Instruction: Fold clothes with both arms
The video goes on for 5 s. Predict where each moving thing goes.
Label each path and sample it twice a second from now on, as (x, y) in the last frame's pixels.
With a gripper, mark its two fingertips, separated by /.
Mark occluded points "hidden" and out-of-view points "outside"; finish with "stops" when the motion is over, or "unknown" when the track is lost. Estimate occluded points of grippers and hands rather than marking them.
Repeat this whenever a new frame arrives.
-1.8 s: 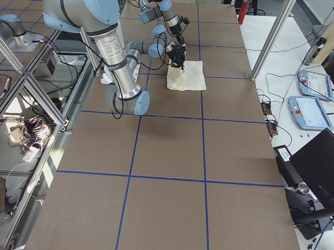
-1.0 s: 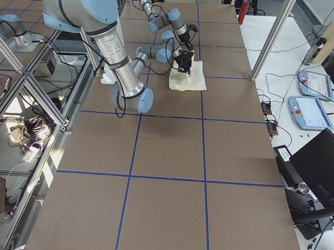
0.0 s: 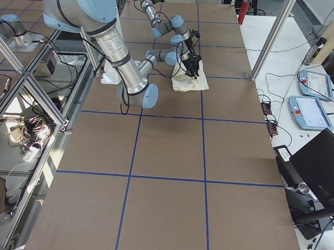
robot's left gripper: (195, 59)/(196, 60) (196, 52)/(197, 56) (197, 47)/(197, 51) (197, 47)/(197, 51) (196, 48)/(196, 52) (188, 53)/(187, 56) (183, 59)/(182, 60) (183, 61)/(182, 62) (183, 61)/(182, 62) (179, 62)/(178, 63) (175, 65)/(175, 65)
robot's right gripper: (198, 77)/(197, 79) (200, 68)/(195, 76) (191, 72)/(188, 80) (201, 82)/(198, 89) (214, 88)/(211, 95) (215, 84)/(213, 91) stops

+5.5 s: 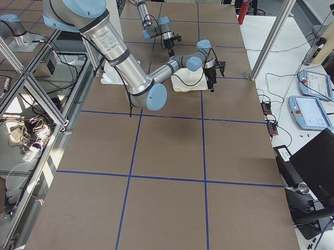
robot's left gripper: (174, 64)/(174, 64) (173, 63)/(173, 63) (172, 62)/(172, 62) (173, 62)/(172, 62) (177, 58)/(177, 57) (178, 55)/(178, 54) (175, 59)/(175, 58) (174, 61)/(174, 61) (174, 62)/(174, 61) (177, 57)/(177, 56) (180, 45)/(179, 46)

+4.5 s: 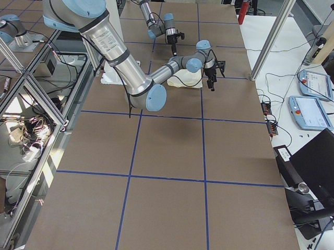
robot's left gripper: (177, 58)/(177, 56) (180, 45)/(179, 46) (186, 20)/(183, 25) outside/(188, 0) outside outside outside outside stops
robot's right gripper: (215, 82)/(213, 91) (215, 87)/(216, 97) (215, 103)/(220, 115) (203, 132)/(209, 148) (176, 159)/(176, 177) (172, 157)/(172, 176) stops

